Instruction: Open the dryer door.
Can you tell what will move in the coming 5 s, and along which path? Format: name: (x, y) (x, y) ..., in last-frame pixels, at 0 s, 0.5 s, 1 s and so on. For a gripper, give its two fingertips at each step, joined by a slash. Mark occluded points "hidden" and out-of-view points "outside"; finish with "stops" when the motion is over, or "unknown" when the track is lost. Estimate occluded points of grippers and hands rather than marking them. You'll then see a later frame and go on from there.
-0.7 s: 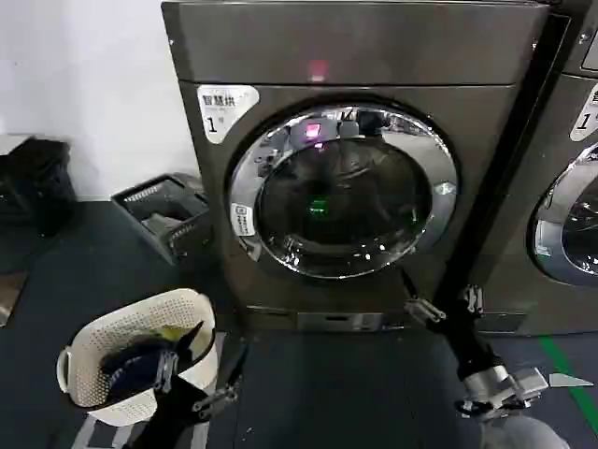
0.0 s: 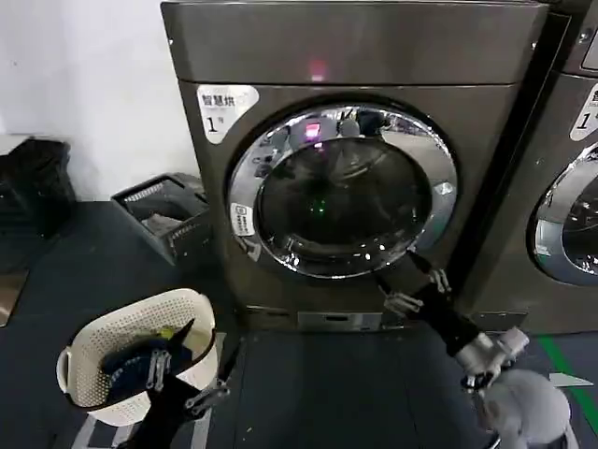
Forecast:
round chrome-rimmed dryer door: (343, 192) (343, 192) (343, 192) (343, 192) (342, 197) (342, 216) (360, 248) (378, 265) (387, 271) (407, 283) (459, 288)
left gripper: (194, 319)/(240, 340) (189, 322)/(235, 342) (184, 324)/(229, 344) (186, 326)/(230, 346) (165, 311)/(208, 325) (136, 280)/(177, 291) (151, 255)/(186, 274) (211, 257)/(240, 281) (278, 269)/(306, 294) (338, 283)/(360, 323) (396, 291)/(423, 333)
right gripper: (374, 272)/(407, 250) (316, 259)/(349, 234) (257, 245)/(290, 219) (235, 242)/(263, 215) (233, 259)/(258, 224) (251, 306)/(266, 261) (297, 389)/(302, 319) (355, 401)/(358, 332) (412, 360)/(417, 314) (548, 285)/(572, 261) outside

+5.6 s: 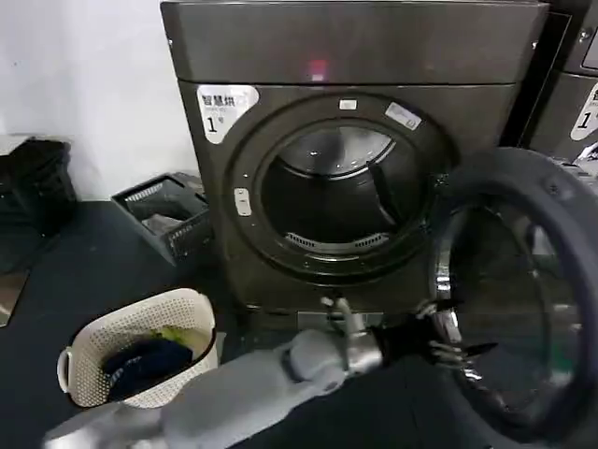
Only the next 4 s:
round chrome-rimmed dryer door: (521, 295) (548, 276) (557, 265) stops
left gripper: (464, 301)/(498, 344) (511, 283)/(549, 321) (495, 254)/(531, 289) (391, 264)/(420, 300) (287, 275)/(310, 311) (205, 291)/(221, 330) (137, 312)/(146, 354) (107, 319)/(109, 362) (103, 316)/(97, 360)

